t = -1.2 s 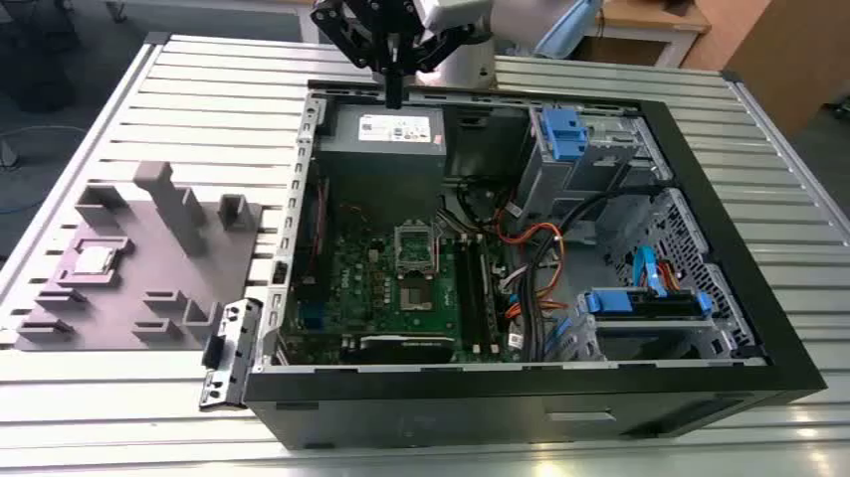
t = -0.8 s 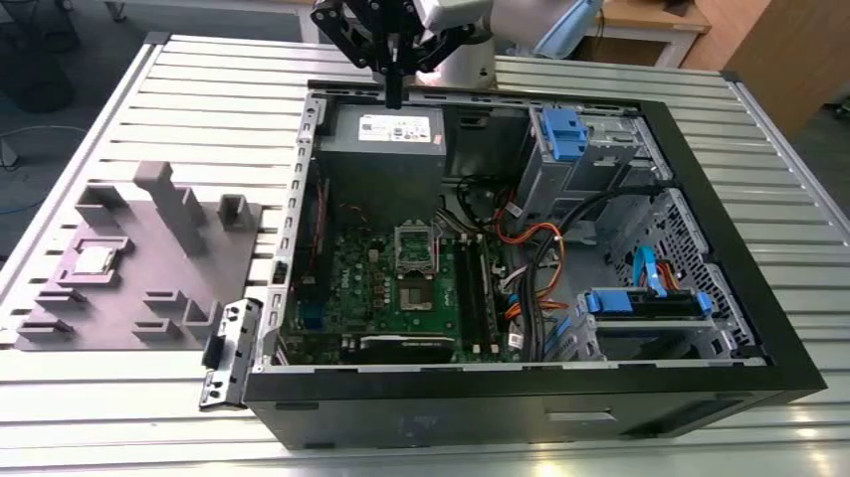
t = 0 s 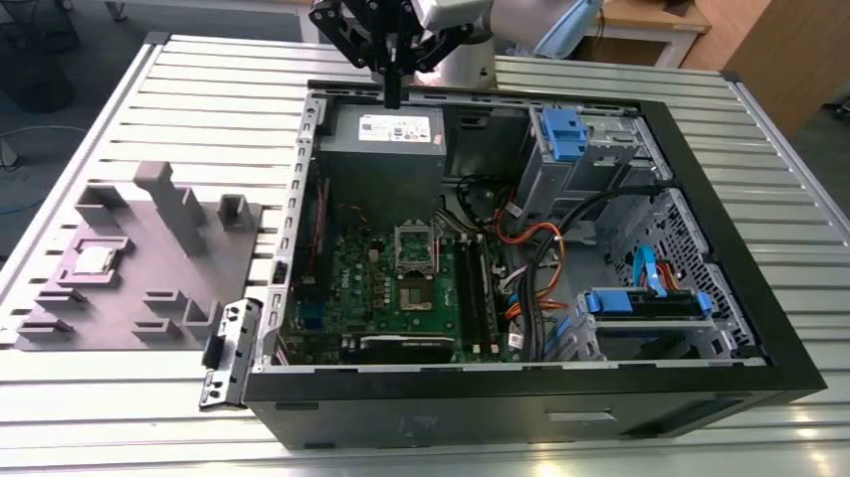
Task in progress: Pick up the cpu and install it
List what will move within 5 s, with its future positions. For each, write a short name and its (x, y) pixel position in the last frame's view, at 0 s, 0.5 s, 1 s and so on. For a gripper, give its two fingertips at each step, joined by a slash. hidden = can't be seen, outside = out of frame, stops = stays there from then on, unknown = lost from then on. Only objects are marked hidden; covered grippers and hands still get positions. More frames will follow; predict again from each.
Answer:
gripper: (395, 109)/(395, 109) (390, 109)/(389, 109) (382, 109)/(382, 109) (373, 109)/(372, 109) (368, 108)/(368, 108) (368, 108)/(367, 108) (365, 108)/(364, 108) (359, 108)/(359, 108) (351, 108)/(350, 108) stops

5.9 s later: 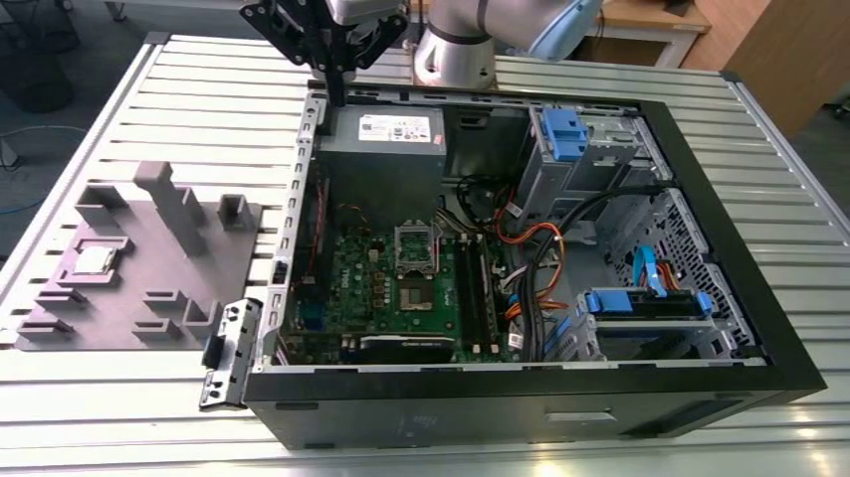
gripper: (343, 108)/(342, 108) (337, 108)/(336, 108) (332, 108)/(331, 108) (324, 107)/(324, 107) (317, 107)/(316, 107) (311, 107)/(310, 107) (309, 107)/(308, 107) (308, 107)/(308, 107) (306, 107)/(306, 107) (301, 107)/(301, 107) (296, 107)/(295, 107)

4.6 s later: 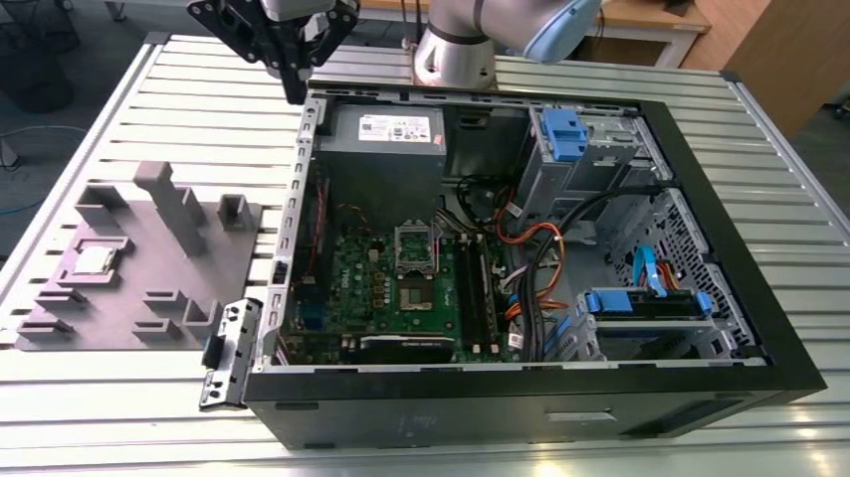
gripper: (301, 107)/(300, 107) (296, 107)/(295, 107) (296, 107)/(295, 107) (295, 107)/(294, 107) (285, 107)/(284, 107) (272, 109)/(271, 109) (259, 110)/(258, 110) (248, 111)/(247, 111) (245, 111)/(244, 111) stops

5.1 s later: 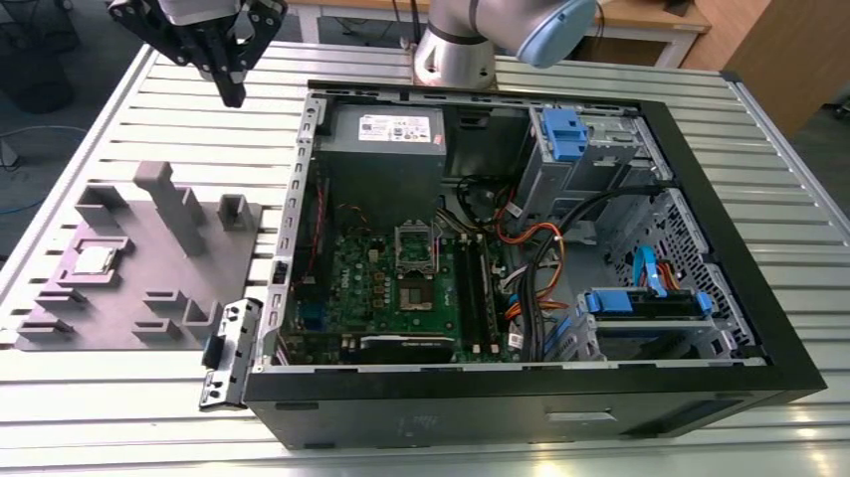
gripper: (239, 111)/(238, 111) (234, 111)/(234, 111) (232, 111)/(232, 111) (231, 111)/(231, 111) (230, 111)/(229, 111) (226, 111)/(225, 111) (224, 111)/(223, 111) (223, 111)/(222, 111) (221, 111)/(220, 111) (217, 111)/(217, 111) (211, 111)/(211, 111)

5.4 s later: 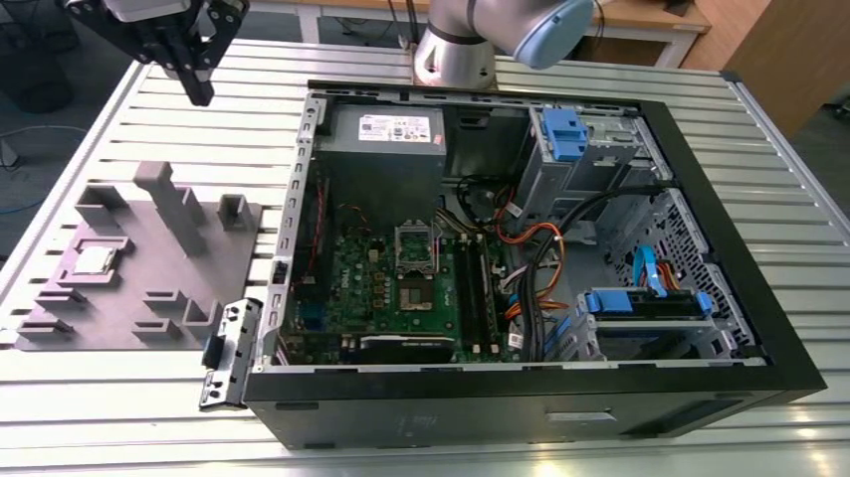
gripper: (207, 110)/(207, 110) (202, 110)/(202, 110) (200, 110)/(199, 110) (199, 110)/(198, 110) (195, 110)/(195, 110) (184, 111)/(183, 111) (166, 112)/(166, 112) (146, 113)/(146, 113) (126, 114)/(126, 114) (109, 114)/(109, 114) (95, 114)/(95, 114)

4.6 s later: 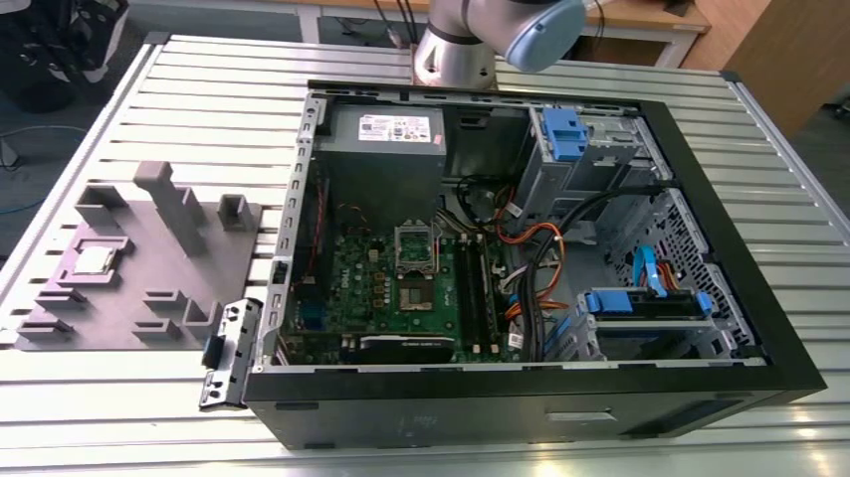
gripper: (107, 114)/(106, 114) (92, 114)/(92, 114) (82, 114)/(81, 114) (81, 114)/(80, 114) (80, 115)/(79, 115) (79, 116)/(79, 116) (78, 122)/(77, 122) (76, 136)/(75, 136) (73, 149)/(72, 149) (72, 161)/(72, 161) (74, 172)/(73, 172)

